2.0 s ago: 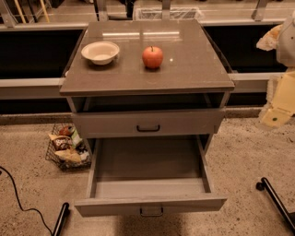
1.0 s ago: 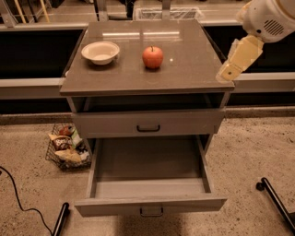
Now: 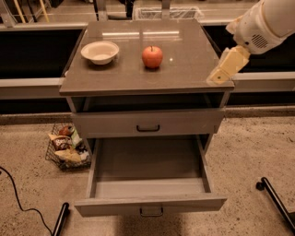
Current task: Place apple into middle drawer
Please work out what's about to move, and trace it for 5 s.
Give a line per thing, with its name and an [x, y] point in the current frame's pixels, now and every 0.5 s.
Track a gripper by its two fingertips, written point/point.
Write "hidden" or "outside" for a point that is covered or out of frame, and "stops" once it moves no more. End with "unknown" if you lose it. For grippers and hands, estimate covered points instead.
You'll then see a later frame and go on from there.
robot gripper: [210, 83]/[212, 73] [177, 70]/[179, 62] [164, 63]/[166, 56] [157, 62]/[159, 54] [151, 63]/[153, 53] [145, 64]/[148, 53] [142, 65]/[146, 53] [140, 65]/[145, 52] [141, 64]/[146, 50] [143, 63]/[149, 48] [144, 65]/[149, 49]

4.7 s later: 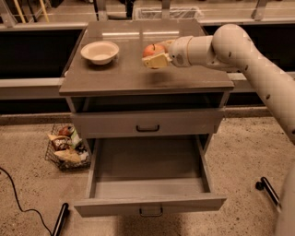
red apple: [154, 56] [154, 59] [154, 61] [157, 95] [156, 111] [157, 122] [163, 146] [160, 158] [153, 160] [139, 166] [130, 169]
robot gripper: [143, 62]/[149, 47] [144, 67]/[149, 49] [144, 72]/[148, 52] [149, 108]/[152, 84] [149, 123]/[152, 100] [150, 134]/[153, 111] [156, 157]/[158, 136] [153, 169]/[156, 149] [147, 171]/[150, 152] [132, 175]/[136, 158] [124, 178]/[127, 161]

